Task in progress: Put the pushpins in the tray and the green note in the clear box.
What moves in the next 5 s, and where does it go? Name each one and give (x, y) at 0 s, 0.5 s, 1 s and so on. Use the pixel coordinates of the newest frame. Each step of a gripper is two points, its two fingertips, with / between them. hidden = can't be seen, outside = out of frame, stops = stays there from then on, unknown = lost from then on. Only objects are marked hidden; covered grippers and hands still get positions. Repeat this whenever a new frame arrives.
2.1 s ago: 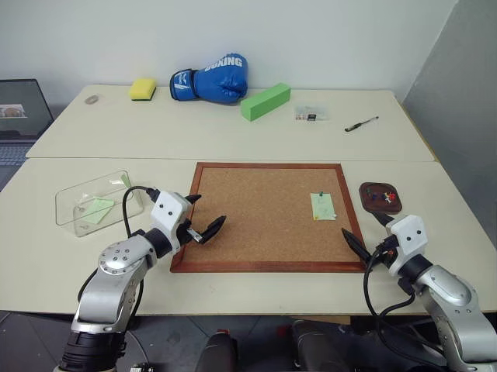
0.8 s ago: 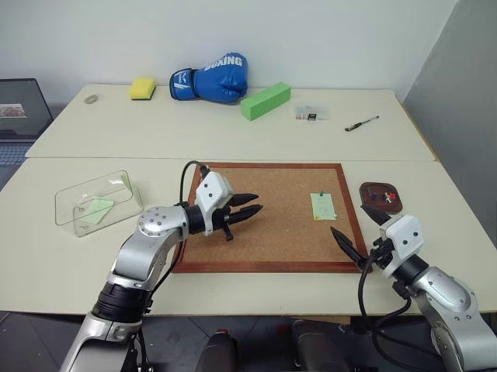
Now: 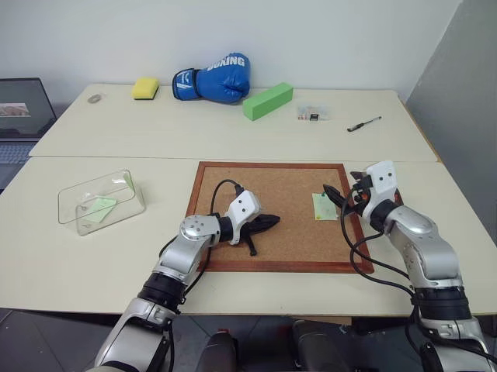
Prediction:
green pushpin: (321, 194) (321, 194) (321, 194) (321, 194) (321, 194) (321, 194) (321, 187) (322, 177) hidden hidden hidden
right gripper: (323, 184)/(349, 173) (312, 196)/(336, 185) (314, 191)/(332, 183) (315, 189)/(329, 181) (316, 189)/(327, 183) (316, 193)/(324, 188) (318, 186)/(322, 184) (329, 180)/(332, 178) (351, 189)/(353, 187) (372, 198)/(375, 196) (368, 200)/(380, 193)

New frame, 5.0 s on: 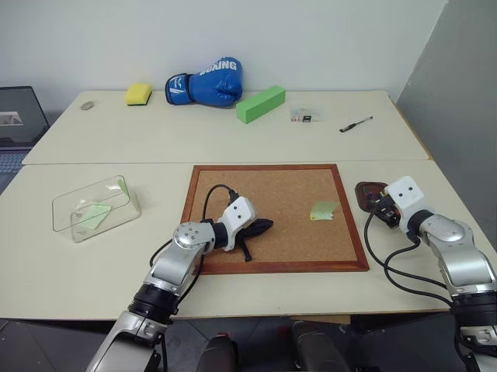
right gripper: (368, 200)/(380, 193) (372, 203)/(389, 193) (350, 209)/(368, 197) (323, 219)/(341, 204) (320, 223)/(337, 208) (323, 222)/(335, 212) (328, 218)/(333, 215) (327, 212)/(330, 209) (348, 204)/(350, 201) (366, 199)/(369, 196) (373, 196)/(376, 193)

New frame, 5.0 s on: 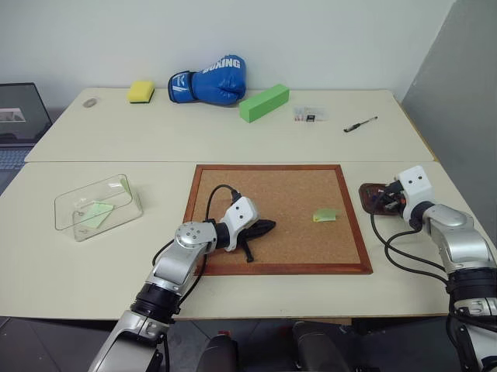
green paper note: (325, 215) (325, 215) (325, 216) (325, 212) (327, 209) (326, 214) (325, 212) (322, 202) (313, 196) stops
yellow pushpin: (316, 219) (316, 219) (316, 219) (316, 219) (316, 219) (316, 218) (312, 214) (306, 201) (297, 197) (293, 199) (294, 199)
left gripper: (276, 222)/(276, 223) (276, 222)/(276, 223) (277, 222)/(277, 224) (276, 222)/(276, 224) (276, 222)/(276, 224) (275, 222)/(275, 224) (269, 219)/(269, 221) (256, 199)/(258, 204) (282, 170)/(291, 189) (301, 167)/(305, 191) (304, 177)/(301, 202)
right gripper: (373, 196)/(376, 193) (369, 198)/(384, 187) (346, 217)/(363, 203) (313, 229)/(328, 215) (312, 222)/(324, 213) (314, 221)/(317, 218) (312, 216)/(314, 214) (304, 203)/(306, 200) (296, 199)/(298, 196) stops

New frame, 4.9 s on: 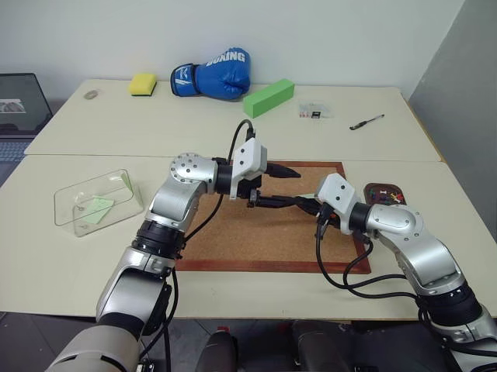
green paper note: (310, 197) (310, 197) (309, 195) (306, 191) (298, 183) (294, 174) (299, 175) (281, 161) (248, 137) (131, 157) (102, 198)
yellow pushpin: (294, 199) (294, 199) (294, 199) (296, 195) (299, 184) (344, 189) hidden hidden hidden hidden hidden
left gripper: (301, 176)/(300, 201) (313, 179)/(306, 205) (313, 190)/(311, 194) (309, 186)/(309, 189) (302, 176)/(302, 177) (297, 166)/(297, 168) (302, 167)/(302, 169) (283, 153)/(283, 155) (250, 128)/(250, 129) (137, 149)/(137, 150) (105, 191)/(105, 192)
right gripper: (293, 201)/(295, 198) (293, 201)/(295, 198) (292, 201)/(294, 198) (294, 197)/(297, 194) (298, 186)/(301, 183) (342, 191)/(345, 188) (370, 197)/(374, 194) (353, 186)/(362, 176) (319, 166)/(332, 149) (256, 191)/(262, 171) (235, 197)/(240, 176)

